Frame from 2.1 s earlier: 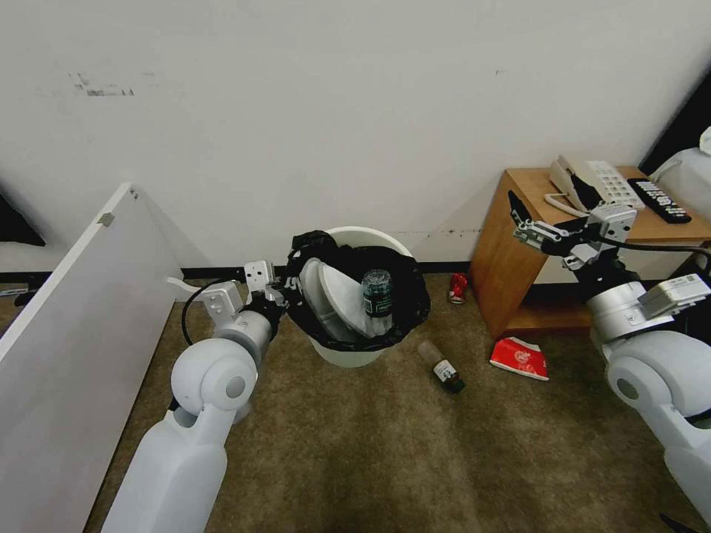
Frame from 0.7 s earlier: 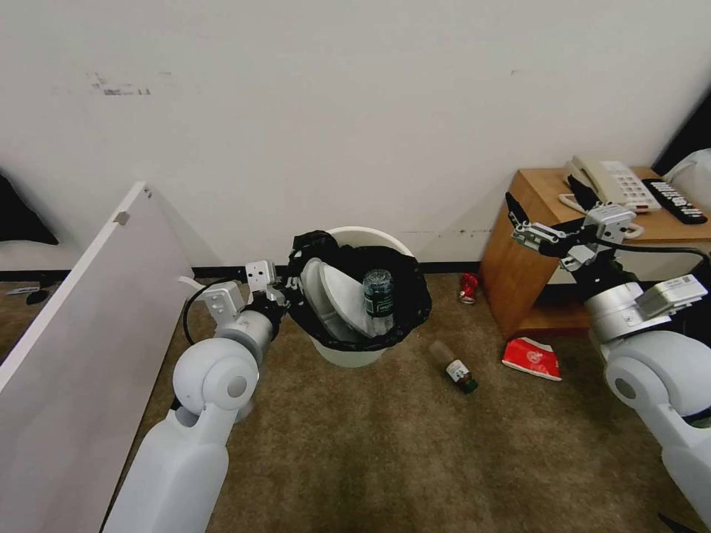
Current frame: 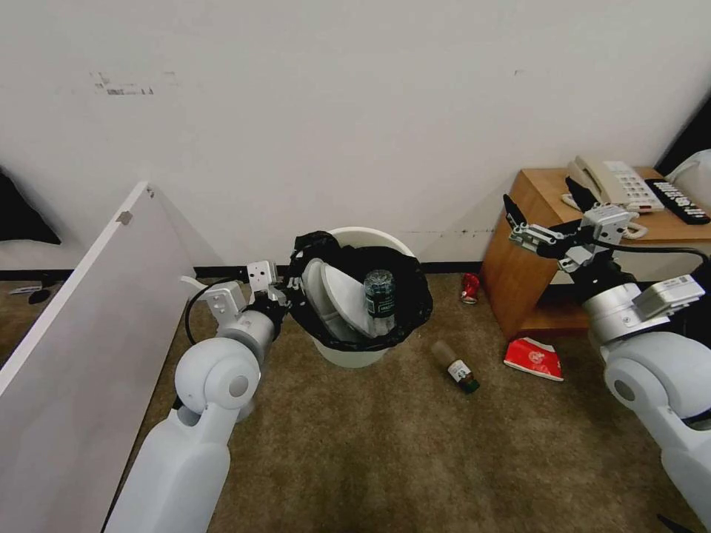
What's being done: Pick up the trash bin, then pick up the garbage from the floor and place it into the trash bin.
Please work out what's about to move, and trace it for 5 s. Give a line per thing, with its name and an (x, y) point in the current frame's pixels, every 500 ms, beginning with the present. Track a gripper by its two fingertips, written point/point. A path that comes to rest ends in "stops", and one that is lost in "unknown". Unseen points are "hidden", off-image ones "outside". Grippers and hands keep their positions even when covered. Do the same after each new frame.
clear plastic bottle with white label: (455, 366) (458, 373) (459, 380) (460, 387) (461, 394) (463, 398) (463, 398) (463, 399) (465, 405) (466, 412) (468, 420)
robot's right gripper: (570, 183)/(508, 199) (568, 183)/(506, 200) (564, 185)/(503, 202) (567, 183)/(506, 200) (566, 185)/(504, 202) (566, 183)/(504, 200) (567, 179)/(504, 197) (573, 158)/(508, 178) stops

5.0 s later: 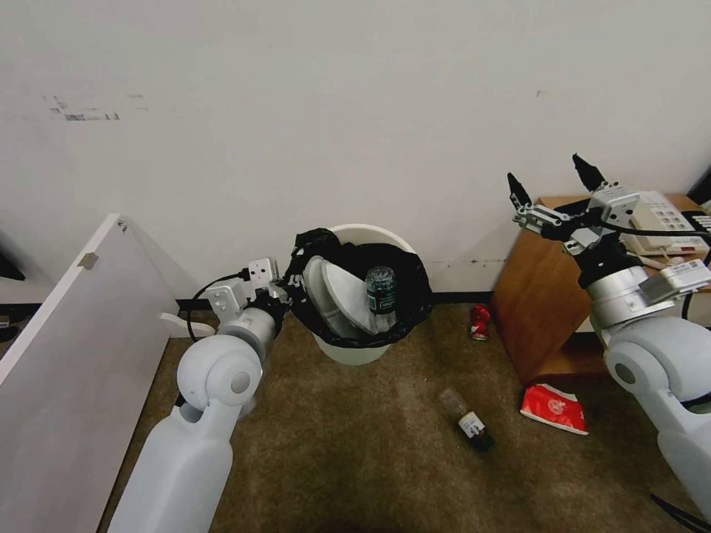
robot's left gripper: (301, 269)/(303, 269) (301, 270)/(303, 269) (301, 269)/(303, 268) (299, 269)/(301, 269) (293, 269)/(296, 268) stops
robot's right gripper: (578, 160)/(513, 177) (577, 158)/(512, 176) (575, 151)/(509, 172) (519, 198)/(463, 228) (471, 270)/(427, 300) (472, 302)/(432, 330) (471, 335)/(435, 358) (469, 368)/(436, 391) (476, 392)/(445, 416) (497, 410)/(464, 432) (498, 407)/(467, 430)

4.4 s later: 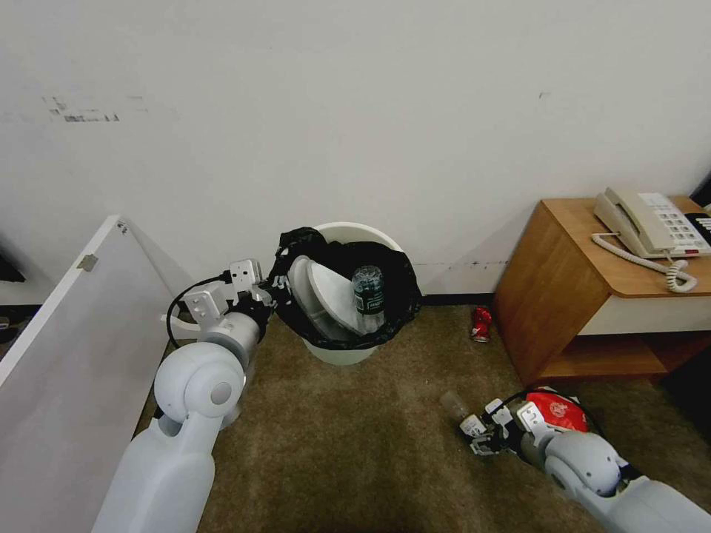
white trash bin with black liner: (348, 291) (348, 292) (349, 294) (348, 295) (347, 295) (348, 296) (349, 297) (349, 298) (349, 299) (351, 308) (357, 322)
clear plastic bottle with white label: (469, 422) (469, 422) (469, 422) (469, 422) (469, 422) (468, 421) (468, 419) (477, 394) (485, 357) (480, 297) (465, 254)
robot's left gripper: (286, 270)/(288, 269) (288, 270)/(290, 270) (289, 271)/(291, 270) (288, 273)/(290, 273) (287, 273)/(289, 273) (288, 274)/(290, 273) (289, 275)/(291, 274) (288, 275)/(290, 275) (290, 276)/(292, 275) (290, 277)/(292, 277) (296, 296)/(299, 295)
robot's right gripper: (494, 405)/(461, 427) (500, 410)/(469, 433) (485, 403)/(455, 423) (481, 404)/(452, 423) (480, 404)/(451, 422) (473, 409)/(451, 424) (468, 411)/(459, 417) (471, 396)/(463, 401) (486, 347)/(477, 352) (488, 295)/(477, 300) (468, 242)/(456, 250)

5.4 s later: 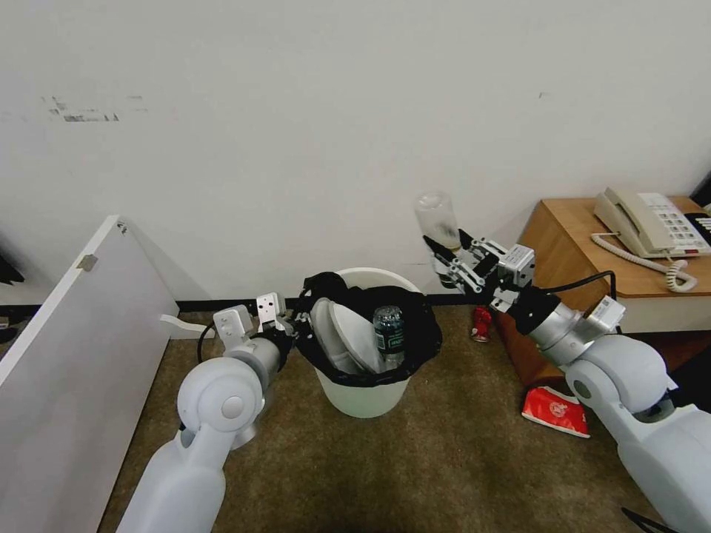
white trash bin with black liner: (368, 340) (386, 346) (393, 341) (393, 341) (392, 340) (391, 339) (389, 336) (374, 328) (373, 326) stops
clear plastic bottle with white label: (441, 239) (403, 248) (388, 279) (390, 282) (391, 281) (414, 353) (412, 348) (405, 335) (403, 334) stops
robot's left gripper: (309, 312)/(311, 312) (328, 316)/(330, 316) (335, 310)/(337, 309) (336, 310)/(338, 309) (334, 310)/(336, 309) (333, 309)/(335, 309) (331, 309)/(333, 308) (317, 302)/(319, 302) (312, 298)/(314, 298) stops
robot's right gripper: (439, 229)/(427, 240) (400, 244)/(390, 259) (386, 272)/(378, 287) (387, 273)/(379, 287) (394, 263)/(377, 291) (407, 254)/(375, 304) (409, 250)/(377, 301) (470, 177)/(423, 227) (508, 195)/(459, 239) (492, 257)/(451, 294) (487, 296)/(451, 329)

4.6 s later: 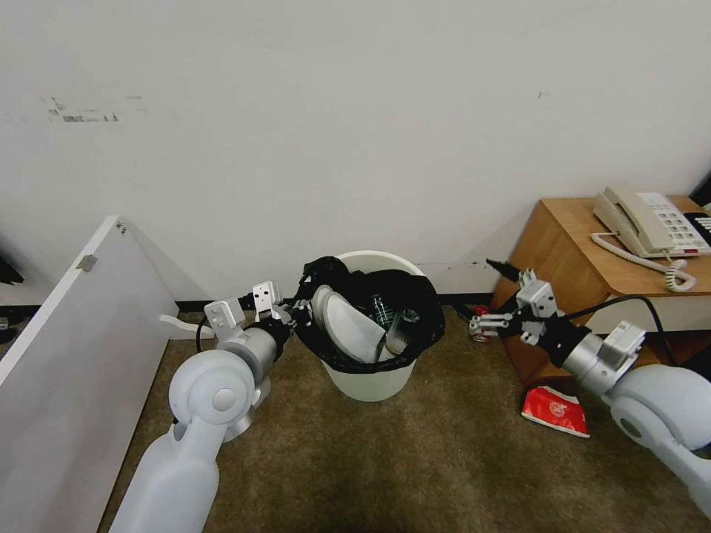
robot's right gripper: (490, 266)/(450, 302) (489, 301)/(453, 333) (493, 318)/(458, 347) (513, 337)/(470, 352) (505, 349)/(464, 364) (516, 369)/(474, 383) (522, 380)/(478, 391) (531, 391)/(486, 397) (542, 394)/(496, 397) (550, 394)/(505, 396) (553, 396)/(507, 398)

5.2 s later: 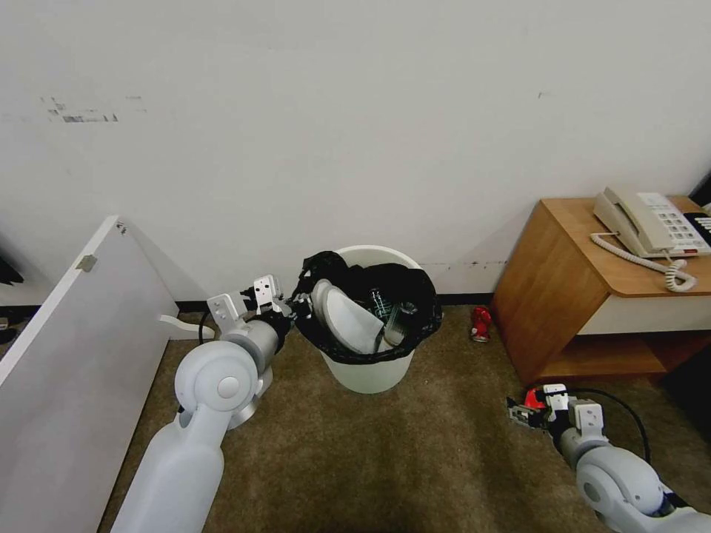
robot's right gripper: (555, 396)/(509, 398) (568, 403)/(522, 403) (572, 406)/(527, 406) (574, 406)/(529, 405) (568, 404)/(524, 404) (566, 406)/(523, 407) (571, 409)/(527, 409) (566, 407)/(524, 408) (571, 411)/(528, 411) (569, 410)/(527, 410) (560, 407)/(518, 409)

